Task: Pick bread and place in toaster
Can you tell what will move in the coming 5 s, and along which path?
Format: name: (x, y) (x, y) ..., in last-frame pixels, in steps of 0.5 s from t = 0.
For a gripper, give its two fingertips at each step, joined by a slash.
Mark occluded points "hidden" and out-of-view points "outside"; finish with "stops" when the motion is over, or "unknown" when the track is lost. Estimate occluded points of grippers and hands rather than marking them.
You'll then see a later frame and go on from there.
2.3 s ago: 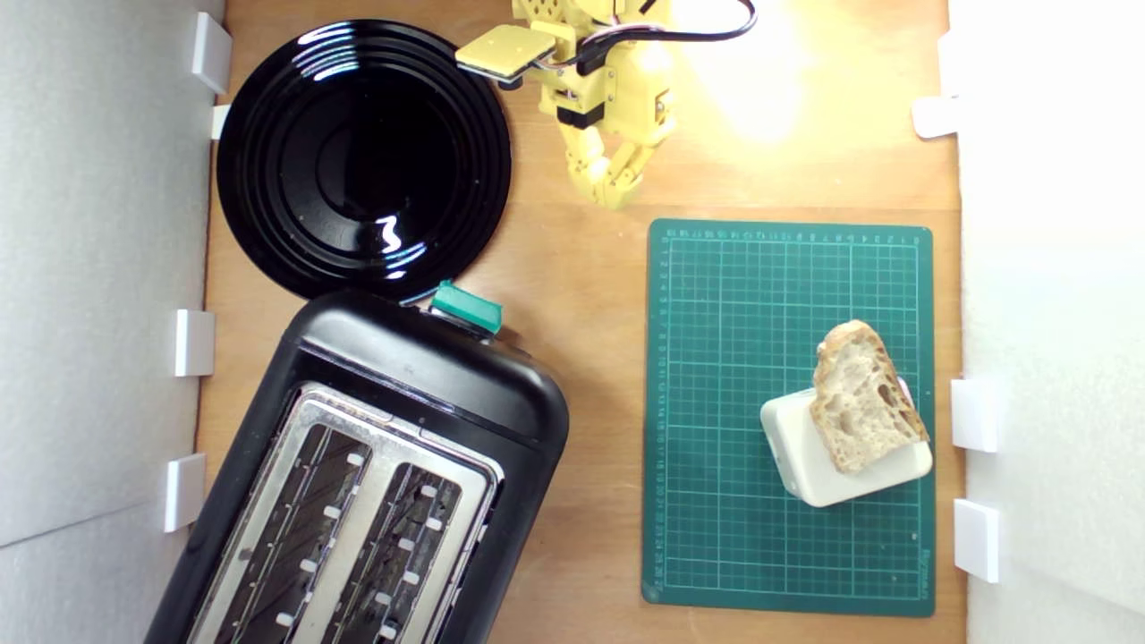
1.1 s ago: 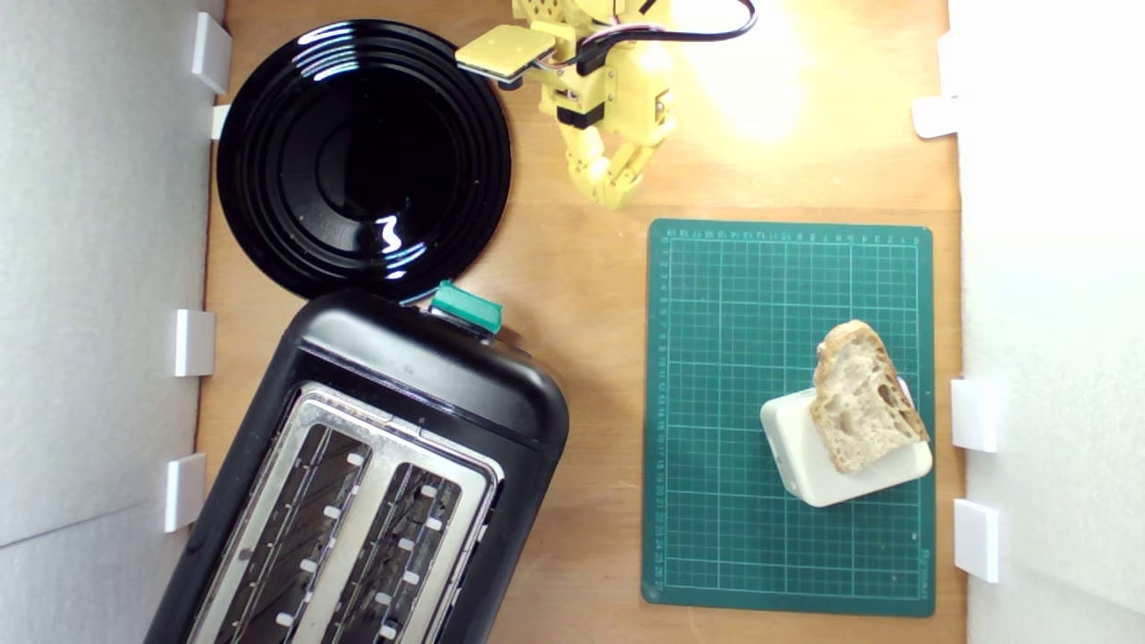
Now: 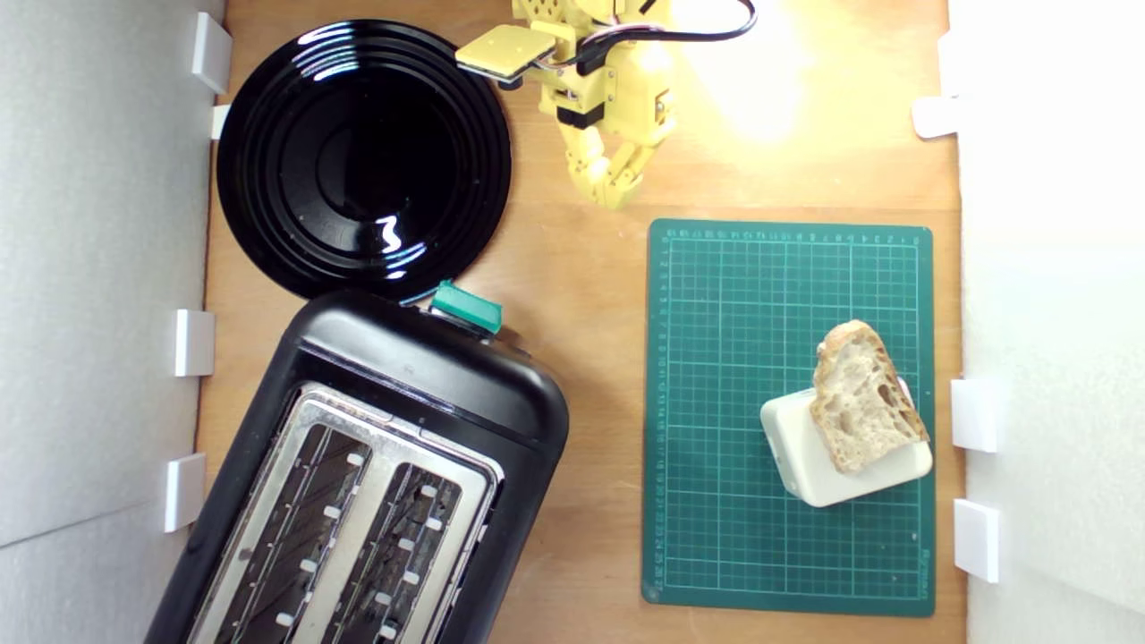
yellow gripper: (598, 199)/(610, 206) (598, 199)/(610, 206) (598, 199)/(610, 206) (599, 200)/(611, 208) (605, 207)/(616, 216) (644, 241)/(655, 249) (692, 261)/(707, 267) (738, 273)/(752, 280) (769, 281)/(801, 290) (768, 280)/(823, 291) (768, 285)/(832, 302)

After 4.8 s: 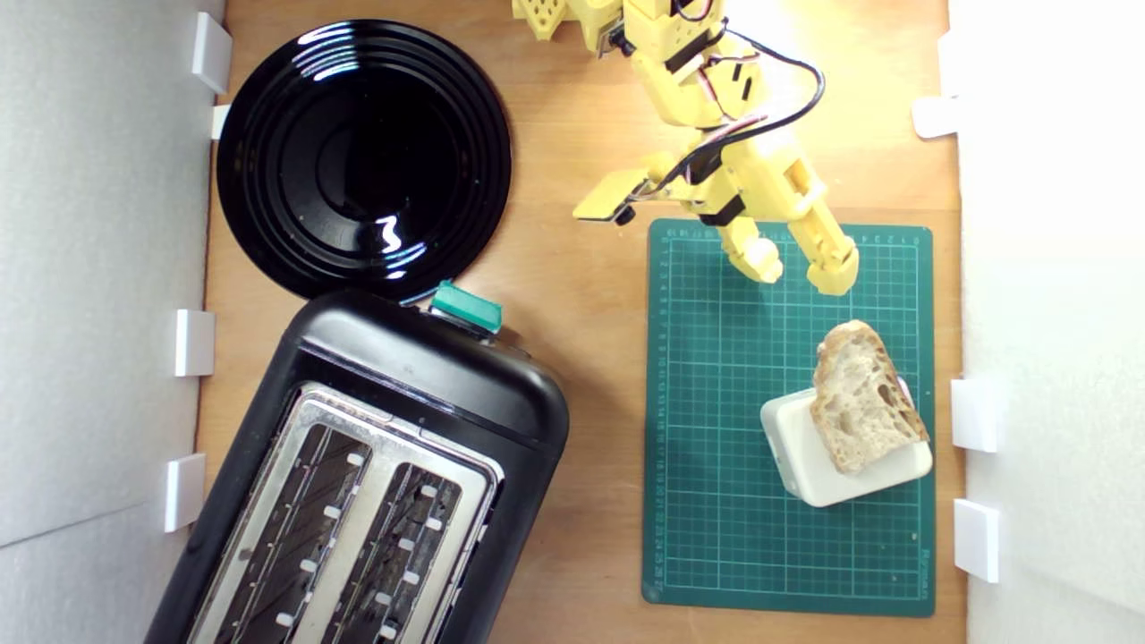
slice of bread: (864, 399) (864, 399) (864, 399) (864, 399) (864, 399) (864, 399) (867, 402) (871, 408) (871, 412) (894, 454) (837, 478)
yellow gripper: (767, 279)/(836, 292) (769, 293)/(827, 318) (796, 313)/(852, 329) (804, 326)/(860, 343) (813, 340)/(868, 356) (821, 350)/(869, 365) (830, 358)/(867, 372) (839, 367)/(866, 381) (840, 370)/(868, 385) (853, 395)/(893, 413) (784, 404)/(845, 412)

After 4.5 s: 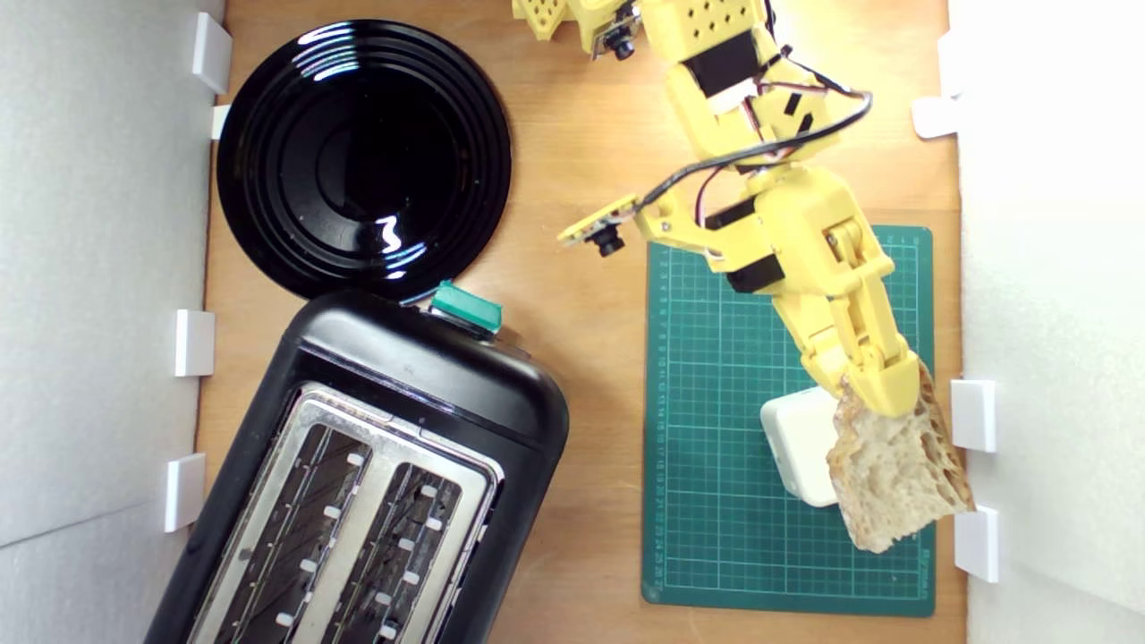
slice of bread: (894, 454) (837, 478) (780, 501) (667, 490) (472, 495) (364, 475) (358, 446) (317, 438) (312, 456) (308, 474) (298, 513)
yellow gripper: (853, 395)/(893, 413) (784, 404)/(845, 412) (714, 413)/(798, 411) (614, 406)/(705, 415) (446, 397)/(535, 426) (343, 392)/(426, 426) (332, 379)/(411, 410) (293, 377)/(367, 410) (288, 399)/(361, 429) (283, 420)/(356, 449) (274, 459)/(346, 488)

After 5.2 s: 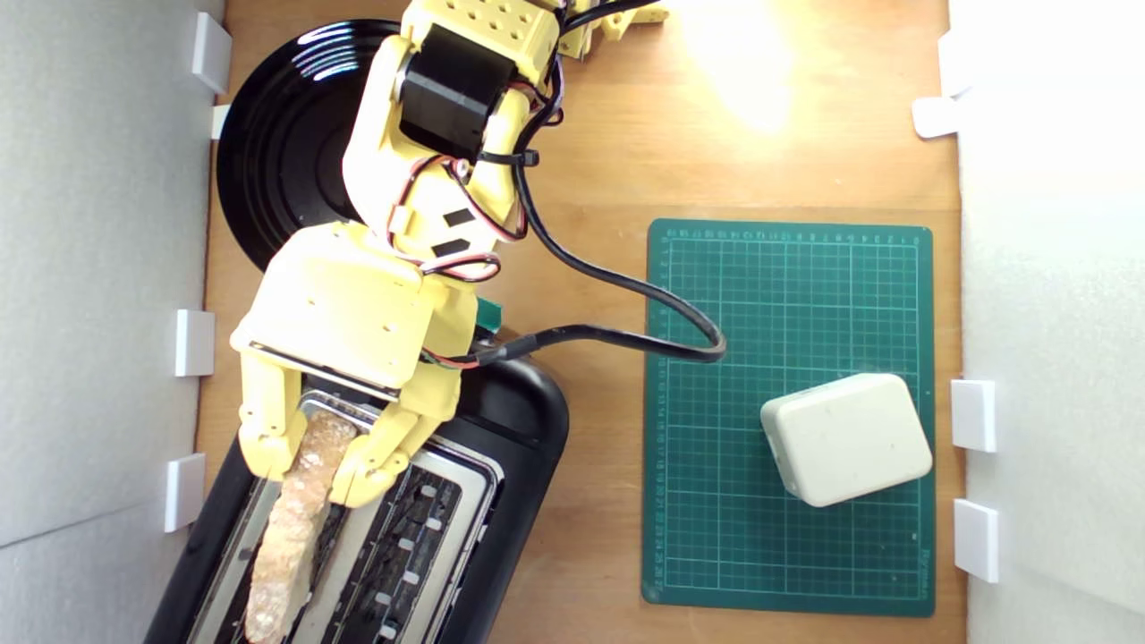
slice of bread: (293, 529) (295, 537) (307, 533) (317, 529) stops
yellow gripper: (270, 476)/(342, 504) (270, 485)/(342, 512) (248, 463)/(356, 514) (284, 434)/(412, 497) (551, 380)/(640, 409) (654, 298)/(712, 316) (649, 235)/(679, 246) (625, 212)/(641, 218) (613, 209)/(626, 215) stops

